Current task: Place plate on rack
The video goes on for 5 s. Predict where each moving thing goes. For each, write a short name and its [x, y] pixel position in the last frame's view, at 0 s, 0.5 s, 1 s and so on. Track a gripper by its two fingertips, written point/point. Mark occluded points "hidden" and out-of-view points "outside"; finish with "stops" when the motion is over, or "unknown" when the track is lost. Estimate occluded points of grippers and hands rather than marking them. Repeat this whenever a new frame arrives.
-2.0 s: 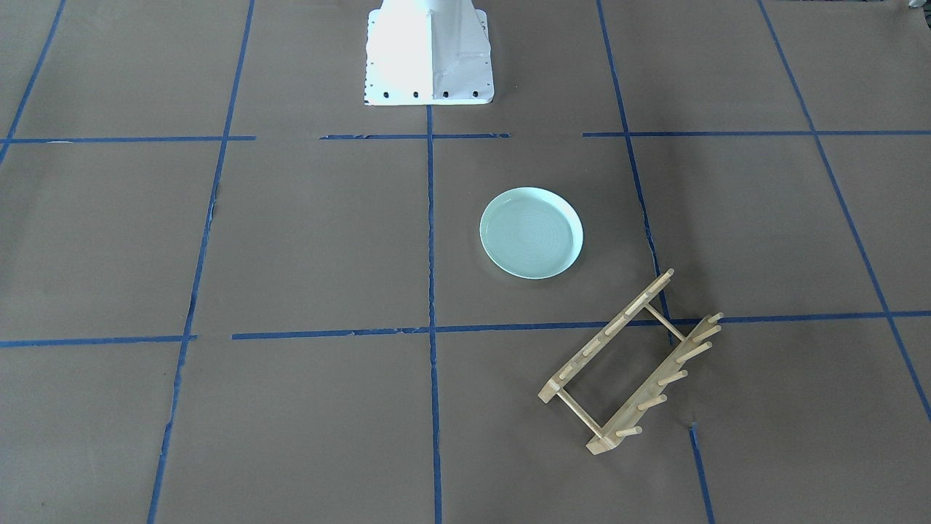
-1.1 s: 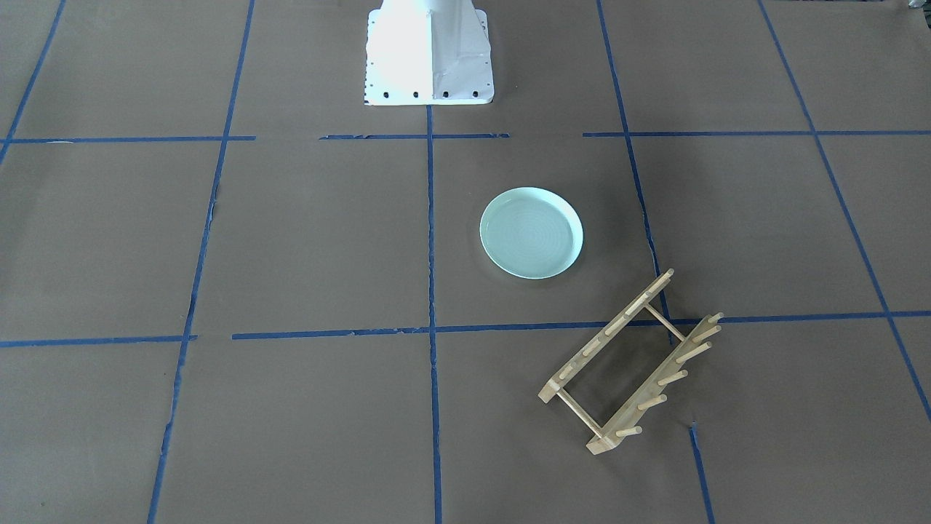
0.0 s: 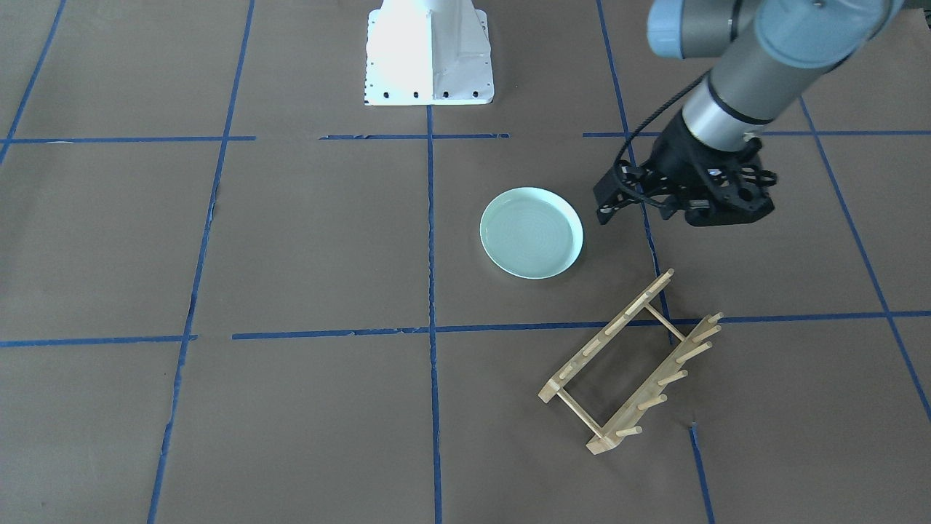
light green plate: [531, 233] [531, 233] [531, 233] [531, 233] [528, 233] [514, 234] [500, 235] [494, 240] [520, 260] [552, 288] [590, 322]
robot's left gripper: [662, 216]/[605, 219] [549, 228]/[496, 242] [527, 233]/[479, 248] [516, 238]/[481, 249] [507, 245]/[477, 254] [487, 248]/[486, 248] [461, 235]/[460, 235] [420, 220]/[418, 220] [460, 210]/[459, 209] [602, 294]/[601, 294] [659, 350]/[659, 350]

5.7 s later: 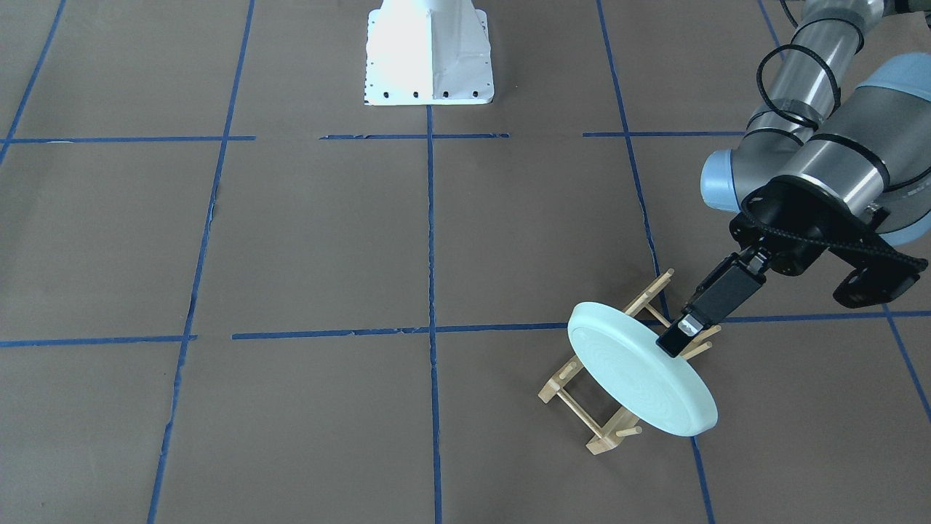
light green plate: [642, 368] [637, 370] [632, 372] [626, 378] [619, 384] stops
robot's left gripper: [661, 353]/[662, 353] [648, 359]/[648, 359] [647, 359]/[647, 359] [651, 357]/[651, 360] [658, 328]/[639, 336] [730, 288]/[687, 294] [849, 260]/[791, 254] outside outside outside outside

